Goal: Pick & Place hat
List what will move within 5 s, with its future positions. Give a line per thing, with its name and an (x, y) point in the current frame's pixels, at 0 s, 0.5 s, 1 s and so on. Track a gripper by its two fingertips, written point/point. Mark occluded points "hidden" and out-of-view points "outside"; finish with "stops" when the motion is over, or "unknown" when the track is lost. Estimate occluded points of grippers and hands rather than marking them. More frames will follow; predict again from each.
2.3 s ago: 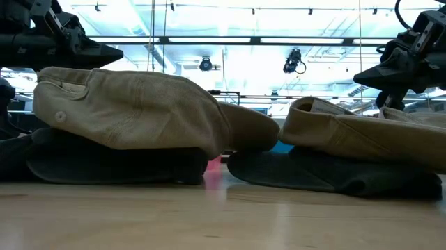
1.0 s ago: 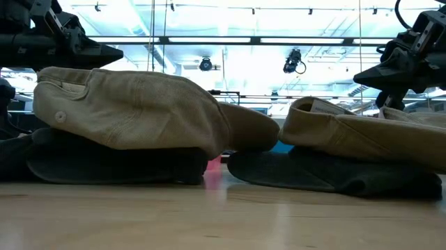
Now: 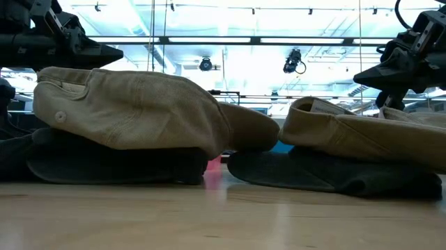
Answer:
tan baseball cap: (373, 135) (373, 135) (373, 135) (373, 135) (373, 135) (373, 135) (373, 135) (374, 134) (366, 116) (314, 31) (302, 36)
robot's left gripper: (123, 56)/(123, 56) (123, 56)/(123, 56) (125, 44)/(125, 44) (119, 24)/(119, 24) outside outside outside outside outside outside outside
robot's right gripper: (354, 81)/(354, 82) (354, 81)/(354, 82) (354, 81)/(354, 82) (351, 78)/(350, 78) outside outside (382, 49)/(390, 77) (426, 108)/outside (432, 92)/(434, 95) (361, 14)/(361, 15) (316, 1)/(316, 1)

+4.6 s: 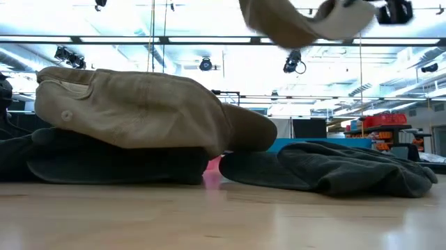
tan baseball cap: (303, 14) (302, 42) (301, 69) (289, 67) (268, 46) (247, 24) (236, 14) (232, 13) (231, 8) (231, 1) hidden
robot's right gripper: (345, 6)/(345, 6) (311, 14)/(311, 14) (315, 54)/(315, 53) (305, 41)/(305, 41) (303, 26)/(303, 26) (276, 4)/(276, 4) outside outside outside outside outside

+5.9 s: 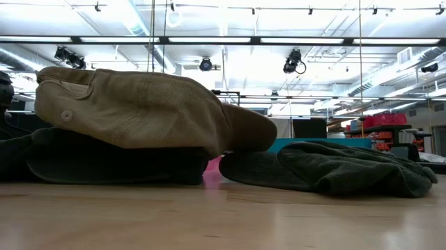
tan baseball cap: hidden hidden hidden hidden (256, 15) (289, 41) (297, 72) (301, 98) (306, 122) (317, 132) (318, 132)
robot's right gripper: outside outside outside outside outside (319, 10)/(318, 9) (317, 44)/(316, 43) (325, 82)/(325, 82) (316, 97)/(316, 96) (323, 120)/(322, 120) (325, 122)/(319, 115)

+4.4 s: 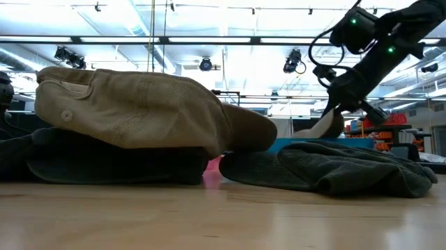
tan baseball cap: (152, 112) (152, 112) (152, 112) (152, 112) (152, 112) (152, 112) (152, 112) (152, 112) (152, 112) (156, 105) (151, 70)
robot's left gripper: outside outside outside outside outside outside (117, 37)/(114, 9) (64, 81)/(81, 55) (81, 113)/(100, 90) (111, 79)/(112, 77) (158, 4)/(158, 3)
robot's right gripper: (323, 119)/(323, 119) (325, 123)/(320, 117) (338, 118)/(324, 103) (354, 92)/(346, 84) (303, 41)/(305, 46) (267, 59)/(273, 73) (242, 55)/(249, 73) (237, 50)/(244, 69) (237, 50)/(244, 68) (237, 50)/(244, 68) (234, 37)/(239, 55)

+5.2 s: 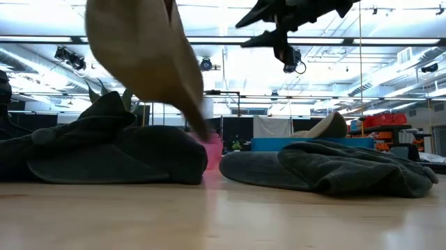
tan baseball cap: (148, 54) (169, 32) (191, 10) hidden hidden (216, 3) (239, 8) (236, 10) (221, 10) (226, 10) (226, 11)
robot's right gripper: (238, 27)/(242, 45) (243, 13)/(246, 32) (231, 27)/(234, 52) outside/(219, 12) outside outside outside outside outside stops

